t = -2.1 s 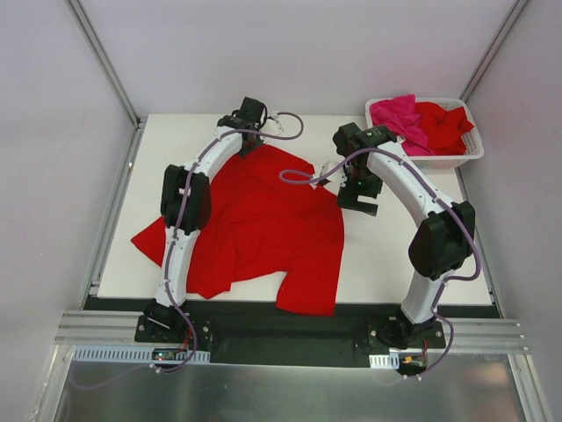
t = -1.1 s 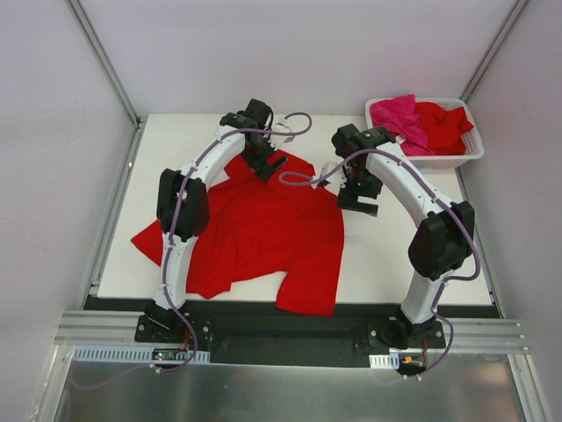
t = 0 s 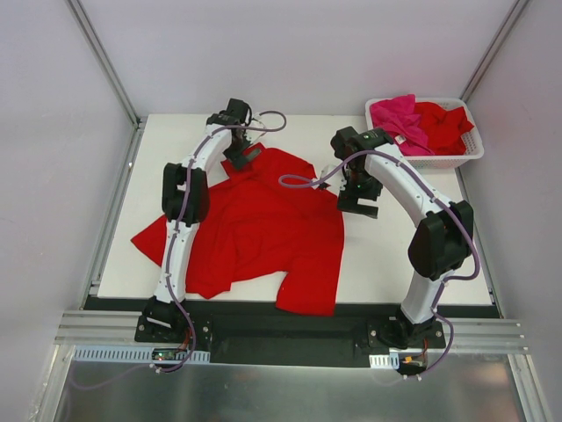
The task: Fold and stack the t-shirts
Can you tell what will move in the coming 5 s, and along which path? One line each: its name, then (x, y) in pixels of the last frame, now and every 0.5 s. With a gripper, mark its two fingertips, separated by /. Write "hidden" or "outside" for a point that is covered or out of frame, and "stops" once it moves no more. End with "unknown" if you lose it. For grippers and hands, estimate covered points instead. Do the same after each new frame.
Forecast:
robot's left gripper: (220, 148)/(236, 168) (211, 129)/(224, 151) (204, 115)/(215, 136) (175, 109)/(190, 129) (205, 114)/(226, 130) (222, 146)/(238, 159) (222, 137)/(237, 153) (246, 146)/(259, 164) (221, 132)/(237, 150) (231, 135)/(245, 152) (227, 140)/(241, 158)
robot's right gripper: (375, 216)/(380, 188) (375, 217)/(380, 188) (375, 218)/(380, 190) (373, 219)/(377, 191) (369, 222)/(372, 194) (368, 227)/(371, 199) (368, 228)/(371, 200) (367, 229)/(369, 201) (361, 224)/(363, 196) (363, 230)/(364, 202) (363, 229)/(364, 202)

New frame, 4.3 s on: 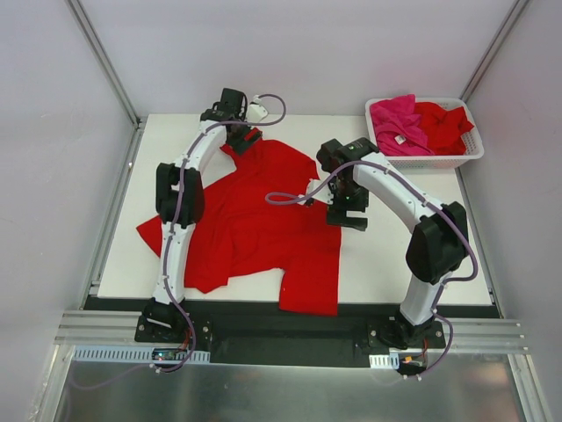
red t-shirt: (254, 223) (254, 224) (248, 217) (243, 210) stops
robot's left gripper: (227, 132)/(242, 150) (230, 145)/(245, 163) (213, 130)/(225, 150) (185, 120)/(205, 140) (177, 145)/(204, 163) (172, 211)/(199, 221) (143, 222)/(172, 230) (136, 207)/(164, 217) (131, 177)/(158, 190) (130, 183)/(158, 196) (120, 181)/(150, 194)
robot's right gripper: (363, 229)/(364, 201) (363, 229)/(364, 202) (364, 231)/(365, 203) (363, 231)/(364, 203) (342, 200)/(346, 171) (320, 218)/(322, 195) (318, 225)/(318, 203) (334, 236)/(332, 216) (344, 247)/(342, 227) (311, 214)/(313, 193) (317, 241)/(317, 223)

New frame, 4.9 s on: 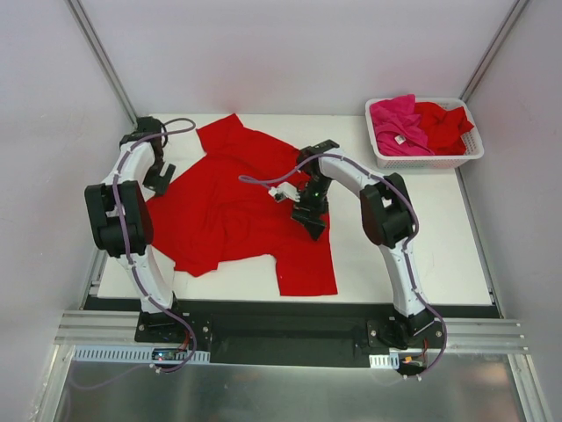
red t-shirt: (240, 207) (255, 216) (273, 228) (273, 229) (273, 228) (273, 227) (268, 223) stops
robot's left gripper: (122, 184)/(151, 197) (116, 180)/(146, 194) (116, 183)/(146, 197) (126, 183)/(155, 198) (151, 195)/(174, 212) (153, 180)/(173, 200) (140, 149)/(156, 172) (134, 161)/(153, 186) (162, 231)/(185, 246) (173, 243)/(199, 250) (179, 238)/(200, 243)
robot's right gripper: (315, 240)/(316, 222) (331, 260)/(332, 245) (342, 292)/(341, 280) (316, 224)/(319, 203) (330, 217)/(338, 197) (343, 218)/(347, 194) (350, 226)/(353, 203) (348, 229)/(350, 205) (351, 256)/(354, 236) stops

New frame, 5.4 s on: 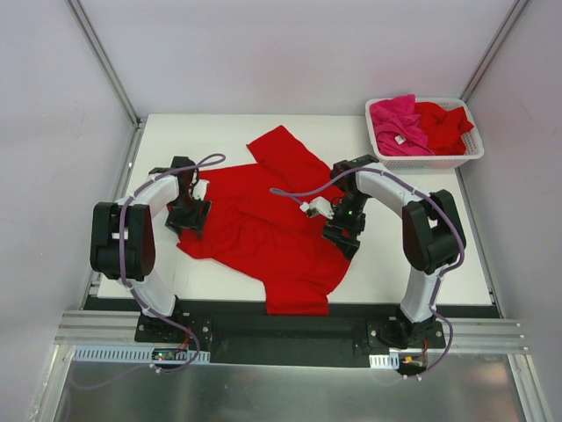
robot's left gripper: (182, 234)/(199, 238) (189, 243)/(190, 243) (174, 222)/(175, 222) (172, 236)/(173, 237) (163, 223)/(165, 224) (154, 209)/(156, 210) (148, 216)/(150, 217) (139, 192)/(142, 193) (155, 191)/(157, 192) (180, 185)/(182, 186) (178, 171)/(179, 173)
robot's right gripper: (348, 259)/(352, 240) (348, 260)/(352, 240) (346, 262)/(352, 243) (334, 250)/(343, 230) (315, 256)/(321, 236) (327, 266)/(331, 245) (337, 256)/(344, 234) (341, 245)/(350, 223) (345, 236)/(348, 211) (352, 225)/(354, 198) (363, 221)/(367, 192)

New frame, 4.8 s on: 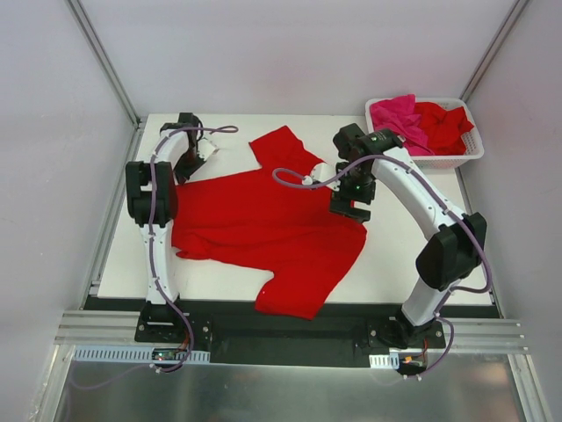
red t-shirt: (268, 222) (262, 216) (256, 211) (254, 209) (252, 208) (247, 204) (243, 200) stops
robot's left gripper: (180, 182)/(182, 184) (178, 154)/(180, 156) (177, 146)/(180, 149) (189, 180)/(192, 182) (190, 161)/(193, 164) (189, 149)/(191, 152) (167, 119)/(180, 139) (141, 206)/(171, 216) (148, 220)/(176, 226) (156, 213)/(173, 216) (162, 213)/(168, 214)
robot's right gripper: (359, 222)/(363, 194) (366, 220)/(370, 191) (367, 219)/(371, 191) (370, 225)/(373, 197) (375, 230)/(379, 202) (375, 231)/(379, 203) (375, 233)/(378, 205) (361, 227)/(364, 201) (361, 227)/(364, 202) (362, 233)/(366, 208) (363, 233)/(366, 208)

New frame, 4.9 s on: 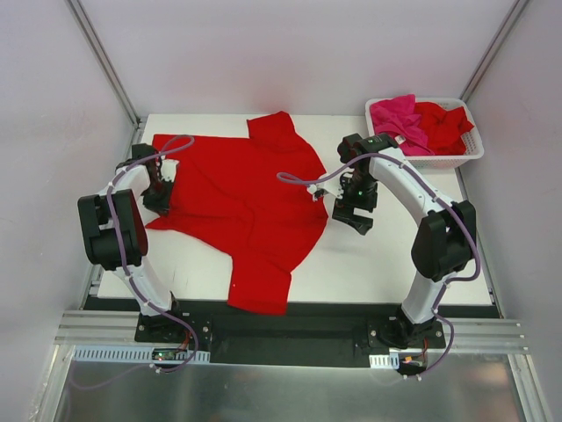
robot's left gripper: (164, 213)/(167, 214) (158, 213)/(167, 215) (160, 216)/(163, 216) (158, 216)/(163, 217) (158, 216)/(163, 217) (162, 213)/(166, 214) (164, 220)/(169, 221) (159, 213)/(160, 213) (154, 246)/(155, 246) (136, 247)/(138, 247) (108, 232)/(116, 234)

